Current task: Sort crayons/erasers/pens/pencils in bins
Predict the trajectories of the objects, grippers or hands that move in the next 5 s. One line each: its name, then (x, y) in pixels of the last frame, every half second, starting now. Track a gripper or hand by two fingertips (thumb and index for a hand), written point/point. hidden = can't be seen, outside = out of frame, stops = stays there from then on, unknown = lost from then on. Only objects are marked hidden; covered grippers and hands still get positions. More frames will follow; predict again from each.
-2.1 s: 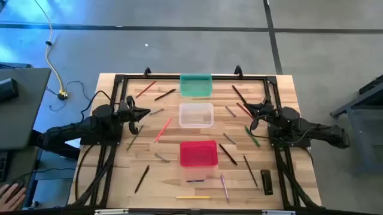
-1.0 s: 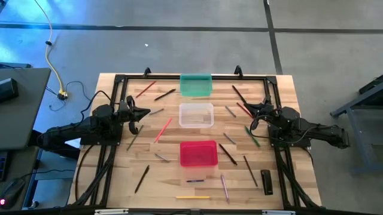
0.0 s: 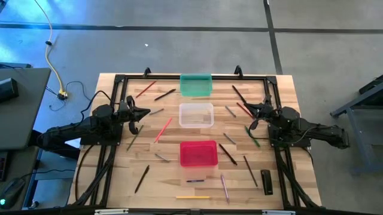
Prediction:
gray crayon: (230, 112) (230, 112) (230, 112) (230, 112) (230, 112) (230, 112) (230, 111) (230, 110) (226, 103) hidden hidden
robot's right gripper: (244, 104)/(244, 104) (245, 101)/(245, 101) (248, 95)/(248, 95) (245, 91)/(245, 91) (238, 102)/(238, 102) (234, 113)/(236, 111) (234, 116)/(236, 114) (234, 116)/(234, 115) (230, 107)/(230, 107) (216, 82)/(217, 82) (202, 82)/(202, 81)

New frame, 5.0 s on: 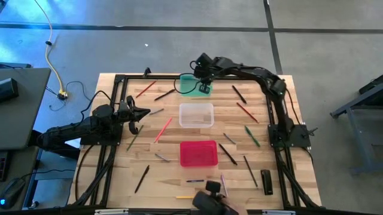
hand on the right: (219, 208)/(222, 199) (217, 199)/(221, 190) (216, 201)/(221, 189) outside outside outside outside outside outside outside outside
robot's left gripper: (151, 111)/(151, 111) (151, 111)/(151, 111) (151, 111)/(151, 111) (151, 111)/(151, 111) (151, 111)/(151, 111) (151, 111)/(151, 111) (150, 110)/(150, 110) (151, 105)/(151, 105) (157, 98)/(157, 98) stops
robot's right gripper: (202, 82)/(202, 81) (203, 83)/(203, 83) (203, 86)/(204, 83) (202, 76)/(202, 75) (203, 74)/(203, 74) (213, 82)/(213, 82) (220, 97)/(220, 97) (225, 94)/(225, 94) stops

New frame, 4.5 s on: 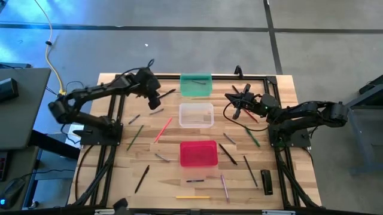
black pen: (165, 94) (165, 94) (165, 94) (165, 94) (163, 95) (161, 93) (174, 115) (191, 143) (200, 158) (198, 154) (200, 151)
robot's left gripper: (159, 95)/(159, 95) (159, 97)/(160, 98) (158, 95)/(160, 99) (159, 99)/(159, 99) (156, 96)/(156, 96) (152, 94)/(152, 94) (165, 120)/(165, 121) (183, 146)/(183, 147) (192, 159)/(192, 159) (191, 154)/(191, 155) (193, 152)/(193, 153)
robot's right gripper: (225, 94)/(225, 94) (225, 94)/(225, 94) (225, 95)/(225, 95) (225, 95)/(225, 95) (225, 95)/(225, 95) (225, 95)/(225, 95) (225, 95)/(225, 95) (224, 96)/(224, 96) (223, 100)/(223, 100) stops

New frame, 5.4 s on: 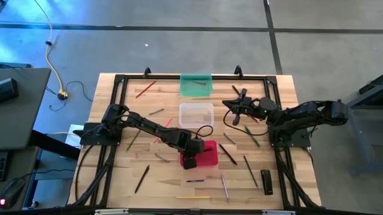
red pencil: (247, 113) (247, 113) (247, 113) (247, 113) (247, 113) (247, 113) (247, 113) (247, 113) (247, 112) (231, 106) (205, 106)
robot's left gripper: (193, 152)/(193, 154) (193, 150)/(193, 152) (189, 149)/(189, 149) (181, 136)/(181, 136) (172, 123)/(172, 123) (171, 120)/(171, 120) stops
robot's right gripper: (222, 102)/(222, 102) (221, 105)/(221, 105) (221, 105)/(221, 105) (222, 100)/(222, 100) (238, 109)/(238, 109) (244, 108)/(247, 106) (242, 111)/(245, 109) (243, 110)/(243, 110) (242, 108)/(242, 108) (228, 102)/(228, 102) (198, 101)/(199, 101)

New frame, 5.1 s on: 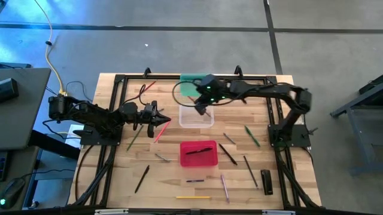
red pencil: (199, 106) (196, 115) stops
robot's left gripper: (171, 119)/(171, 119) (171, 120)/(171, 120) (171, 120)/(171, 120) (171, 120)/(171, 120) (171, 120)/(171, 120) (171, 120)/(171, 120) (171, 121)/(171, 121) (172, 125)/(172, 125) (158, 141)/(158, 141) (146, 162)/(146, 162) (144, 169)/(148, 172)
robot's right gripper: (194, 103)/(194, 103) (191, 113)/(191, 113) (190, 114)/(190, 113) (190, 115)/(191, 115) (190, 116)/(191, 114) (189, 108)/(190, 108) (191, 107)/(191, 107) (214, 102)/(214, 102) (221, 103)/(221, 103) stops

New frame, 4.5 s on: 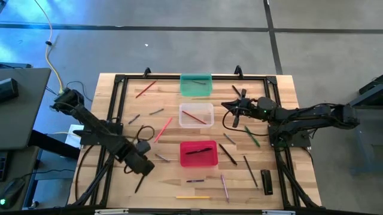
black pen: (142, 179) (142, 179) (142, 179) (138, 176) (143, 166) (154, 159) (171, 151) (187, 143) (192, 144) (197, 145) (198, 148)
robot's left gripper: (146, 162)/(146, 162) (144, 169)/(148, 172) (144, 168)/(148, 170) (146, 165)/(148, 166) (152, 158)/(153, 159) (156, 152)/(157, 153) (174, 141)/(174, 142) (192, 137)/(192, 138) (203, 142)/(203, 143) (209, 150)/(209, 151) (207, 148)/(207, 149)

